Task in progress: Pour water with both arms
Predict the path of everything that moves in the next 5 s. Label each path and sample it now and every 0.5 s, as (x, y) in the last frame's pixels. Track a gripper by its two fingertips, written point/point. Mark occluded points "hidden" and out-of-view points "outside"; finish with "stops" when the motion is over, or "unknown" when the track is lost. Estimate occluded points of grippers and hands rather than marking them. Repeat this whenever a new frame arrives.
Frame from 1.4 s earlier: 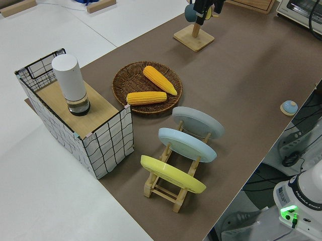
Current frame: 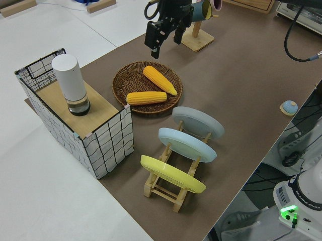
robot's left gripper: (175, 44)/(154, 57) (151, 60)/(127, 74) (125, 72)/(98, 88) (98, 77)/(68, 95) (85, 71)/(57, 89) (85, 74)/(58, 91) (84, 75)/(57, 92) (84, 76)/(57, 93) (83, 78)/(58, 94) (78, 80)/(60, 92) (78, 80)/(60, 92)
robot's right gripper: outside outside outside outside outside outside/(220, 0) outside/(217, 0) outside outside outside outside

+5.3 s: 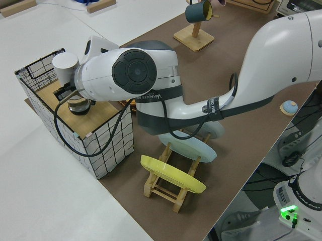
white and clear water bottle: (72, 84) (70, 81) (67, 77) (68, 71) (69, 64) (72, 55) (80, 46) (91, 37) (109, 29) (137, 24) (160, 29)
robot's left gripper: (78, 80)/(60, 91) (77, 79)/(59, 89) (73, 73)/(54, 83) (74, 62)/(54, 73) (74, 60)/(55, 71) (80, 52)/(60, 64) (87, 41)/(68, 52) (99, 31)/(80, 43) (116, 23)/(99, 35) (144, 21)/(129, 33) (170, 29)/(158, 41)

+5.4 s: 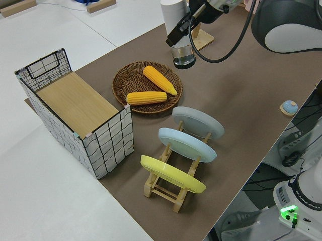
white and clear water bottle: (179, 33) (197, 34) (200, 42) (199, 51) (198, 60) (201, 59) (207, 61) (212, 62) (220, 63) (228, 65) (230, 68)
pink mug: (253, 4) (251, 15) (240, 36) (226, 59) (212, 81) (209, 82) stops
robot's left gripper: (186, 34)/(174, 45) (201, 35)/(191, 46) (202, 41)/(192, 52) (198, 58)/(188, 70) (200, 59)/(190, 70) (204, 59)/(193, 69) (209, 61)/(199, 71) (222, 60)/(212, 69) (228, 61)/(219, 70) (231, 64)/(221, 72) (234, 70)/(224, 77)
robot's right gripper: outside (262, 8)/(262, 8) (243, 33)/(243, 33) (225, 69)/(224, 69) (221, 77)/(219, 77) (229, 67)/(216, 68) (234, 45)/(221, 48) outside/(245, 5) outside outside outside

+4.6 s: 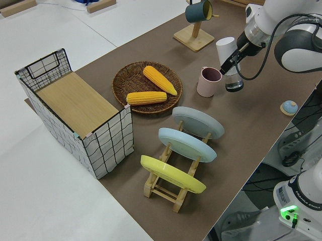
white and clear water bottle: (230, 65) (230, 69) (230, 73) (230, 77) (229, 78) (228, 80) (230, 81) (232, 82) stops
robot's left gripper: (231, 65)/(222, 73) (233, 71)/(224, 79) (232, 76)/(223, 84) (232, 78)/(223, 86) (231, 79)/(221, 87) (231, 80)/(222, 87) (235, 83)/(226, 90) stops

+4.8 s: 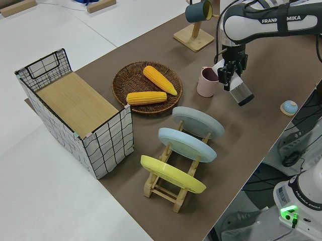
white and clear water bottle: (232, 83) (234, 81) (235, 78) (236, 76) (236, 76) (233, 75) (234, 77) (225, 71) (210, 58) (191, 45) (161, 31)
robot's left gripper: (236, 83)/(227, 90) (238, 81)/(229, 88) (239, 79)/(230, 86) (240, 77)/(231, 85) (240, 78)/(231, 85) (235, 75)/(226, 82) (237, 76)/(228, 84) (235, 79)/(227, 87) (216, 67)/(208, 76) (193, 41)/(185, 51) (159, 22)/(147, 31)

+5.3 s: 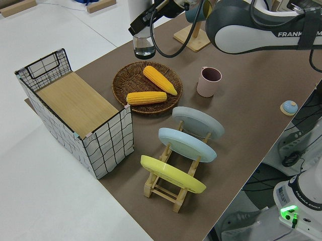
white and clear water bottle: (141, 22) (117, 35) (92, 47) (74, 61) (70, 76) (67, 86) (68, 86) stops
robot's left gripper: (143, 22)/(131, 31) (118, 25)/(102, 34) (91, 36)/(73, 46) (80, 60)/(60, 70) (73, 78)/(54, 90) (74, 81)/(55, 93) (76, 80)/(57, 92) (78, 78)/(53, 94) (80, 77)/(53, 96) (90, 83)/(65, 102) (101, 85)/(75, 104)

